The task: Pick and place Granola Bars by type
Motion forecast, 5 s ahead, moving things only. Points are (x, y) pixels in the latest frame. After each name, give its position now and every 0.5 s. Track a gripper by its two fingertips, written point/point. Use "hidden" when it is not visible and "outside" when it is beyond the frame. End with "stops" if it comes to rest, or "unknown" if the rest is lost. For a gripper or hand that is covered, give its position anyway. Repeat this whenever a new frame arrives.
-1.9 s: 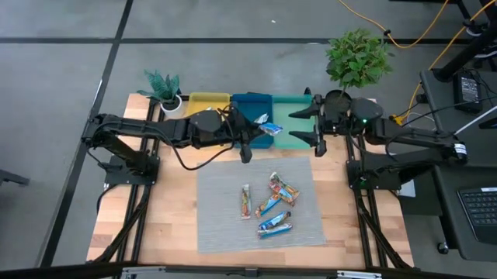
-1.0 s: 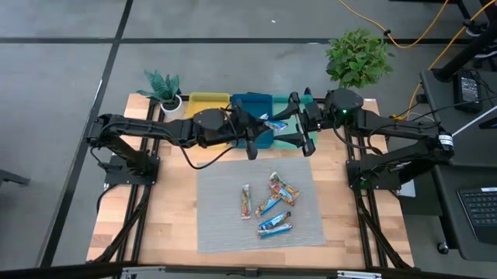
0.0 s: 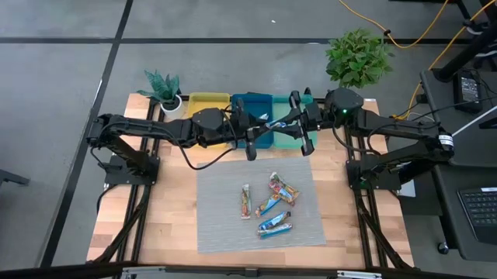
blue and silver granola bar: (276, 126) (291, 113) (303, 108) (308, 98) (307, 111) (305, 122) (303, 131) (302, 135) (298, 134) stops
robot's left gripper: (273, 122)/(274, 125) (271, 140)/(273, 150) (271, 144)/(273, 154) (271, 142)/(273, 153) (271, 142)/(273, 153) (271, 142)/(273, 153) (271, 140)/(273, 150) (271, 139)/(273, 150) (273, 144)/(275, 154) (272, 143)/(274, 153) (255, 139)/(257, 149)
robot's right gripper: (271, 129)/(271, 126) (287, 113)/(287, 110) (303, 106)/(304, 103) (306, 95)/(307, 93) (302, 107)/(303, 106) (299, 121)/(299, 119) (298, 127)/(299, 126) (295, 131)/(296, 130) (295, 130)/(298, 125) (293, 129)/(295, 122) (306, 170)/(303, 162)

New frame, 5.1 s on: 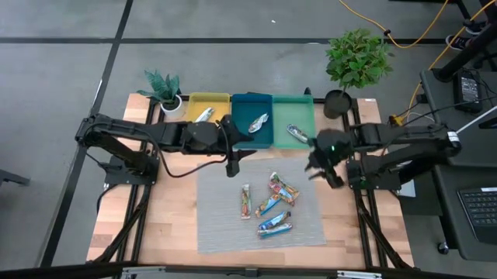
orange and light blue granola bar: (285, 185) (285, 185) (285, 185) (285, 185) (284, 184) (284, 182) (292, 169) (295, 153) (284, 149) (279, 147) (276, 145)
robot's left gripper: (254, 140)/(256, 151) (253, 150)/(254, 161) (252, 158)/(252, 170) (251, 162)/(251, 174) (251, 163)/(251, 174) (251, 163)/(251, 175) (251, 163)/(250, 174) (250, 156)/(251, 168) (252, 153)/(254, 164) (259, 143)/(262, 157) (267, 133)/(270, 151)
robot's right gripper: (310, 180)/(306, 172) (304, 196)/(301, 188) (293, 194)/(294, 183) (291, 196)/(293, 182) (289, 193)/(291, 182) (290, 187)/(290, 185) (295, 176)/(296, 175) (298, 160)/(298, 160) (285, 154)/(285, 154) (279, 152)/(279, 152) (278, 152)/(278, 152)

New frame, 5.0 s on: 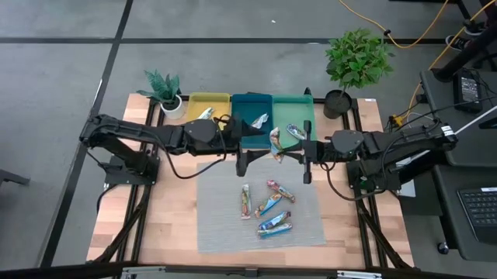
orange and light blue granola bar: (276, 145) (275, 147) (274, 147) (273, 149) (263, 143) (239, 126) (216, 109) (206, 104) (205, 112) (207, 117) (212, 119)
robot's left gripper: (267, 133)/(270, 151) (275, 128)/(278, 145) (277, 139)/(278, 147) (277, 142)/(277, 144) (266, 144)/(266, 145) (245, 129)/(245, 130) (221, 105)/(222, 106) (209, 97)/(210, 98) (211, 103)/(211, 103) (212, 112)/(213, 113) (212, 113)/(215, 115)
robot's right gripper: (278, 152)/(278, 152) (276, 155)/(276, 155) (276, 151)/(276, 151) (277, 158)/(276, 154) (292, 147)/(293, 136) (293, 147)/(295, 136) (293, 136)/(295, 125) (293, 127)/(295, 117) (293, 125)/(296, 115) (295, 128)/(297, 117) (297, 130)/(298, 120)

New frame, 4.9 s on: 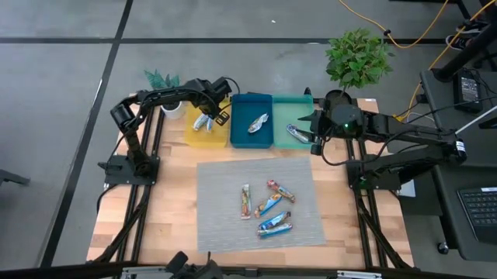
granola bar with red wrapper end: (281, 191) (281, 191) (281, 191) (281, 191) (281, 191) (281, 191) (281, 191) (282, 189) (284, 175) (294, 139) (292, 113)
robot's left gripper: (212, 113)/(214, 115) (213, 109)/(218, 114) (220, 112)/(225, 117) (206, 114)/(211, 121) (204, 121)/(208, 128) (202, 122)/(206, 129) stops
robot's right gripper: (297, 130)/(299, 120) (297, 142)/(296, 131) (297, 144)/(295, 134) (298, 158)/(296, 148) (292, 181)/(292, 169) (291, 200)/(293, 184) (287, 201)/(291, 186) (289, 196)/(290, 190) (292, 185)/(293, 183) (300, 144)/(301, 143) (299, 121)/(299, 120)

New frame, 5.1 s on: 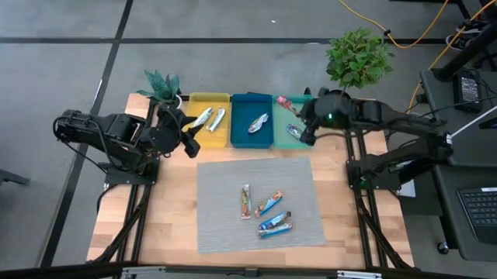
granola bar with red wrapper end: (290, 109) (292, 94) (285, 85) (272, 80) (262, 80) (260, 84) (259, 87) (255, 95) (253, 107) (253, 120) (254, 126)
robot's left gripper: (198, 119)/(203, 125) (188, 100)/(195, 105) (182, 91)/(189, 96) stops
robot's right gripper: (297, 115)/(298, 114) (297, 100)/(298, 99) (285, 99)/(286, 98) (272, 88)/(272, 87) (267, 92)/(267, 91) (266, 93)/(267, 92) (266, 93)/(266, 92) (261, 103)/(261, 103) (259, 113)/(259, 112) (261, 125)/(262, 124) (263, 133)/(263, 132)

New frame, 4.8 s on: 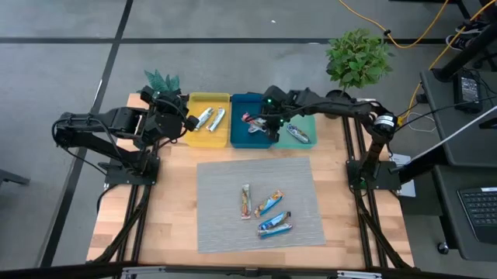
granola bar with red wrapper end: (255, 124) (253, 128) (251, 131) (250, 134) (250, 136) (249, 140) stops
robot's left gripper: (181, 90)/(188, 94) (182, 91)/(189, 95) (185, 93)/(191, 98) (185, 93)/(191, 98) (185, 93)/(191, 98) (185, 93)/(191, 98) (185, 94)/(191, 99) (159, 70)/(167, 73) (149, 64)/(157, 66) (147, 63)/(155, 66) (167, 82)/(173, 87)
robot's right gripper: (264, 130)/(264, 129) (262, 134)/(262, 133) (261, 140)/(261, 139) (259, 140)/(260, 139) (260, 140)/(260, 139) (254, 136)/(256, 130) (261, 121)/(263, 116) (265, 88)/(267, 83) (261, 67)/(262, 60) (254, 88)/(254, 81) (254, 137)/(253, 129)

